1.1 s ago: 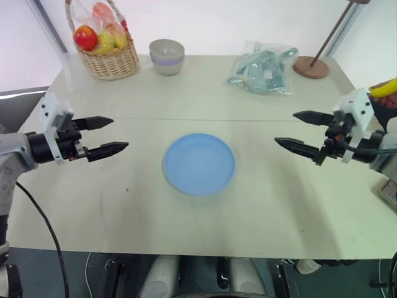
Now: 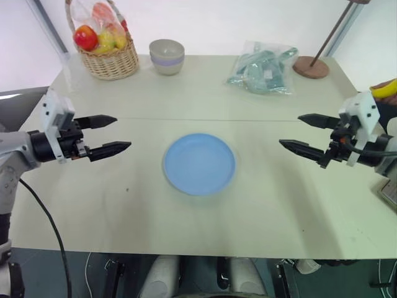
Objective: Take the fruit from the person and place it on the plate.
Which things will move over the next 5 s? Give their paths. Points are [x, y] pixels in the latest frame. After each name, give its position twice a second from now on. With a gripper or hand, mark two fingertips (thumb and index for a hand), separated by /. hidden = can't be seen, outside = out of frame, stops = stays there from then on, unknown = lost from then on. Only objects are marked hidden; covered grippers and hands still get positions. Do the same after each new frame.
yellow banana: [393, 88] [376, 45] [230, 23] [225, 29] [220, 27] [219, 23] [220, 23] [218, 44] [199, 130] [193, 144] [187, 158]
left gripper: [118, 119]/[131, 143] [119, 118]/[133, 142] [121, 118]/[135, 141] [124, 116]/[138, 140] [127, 117]/[141, 141] [129, 117]/[143, 141] [129, 116]/[144, 141] [131, 119]/[144, 143] [130, 133]/[141, 158] [130, 138]/[139, 164] [130, 144]/[138, 170]
right gripper: [297, 117]/[279, 140] [297, 118]/[278, 142] [292, 104]/[270, 123] [267, 57]/[241, 74] [238, 41]/[209, 61] [229, 17]/[197, 34] [225, 17]/[197, 31] [218, 45]/[199, 55] [199, 137]/[187, 150] [204, 132]/[192, 149] [210, 127]/[197, 147]
human hand: [371, 88]/[375, 99] [351, 47]/[359, 62] outside outside outside outside outside outside outside outside outside

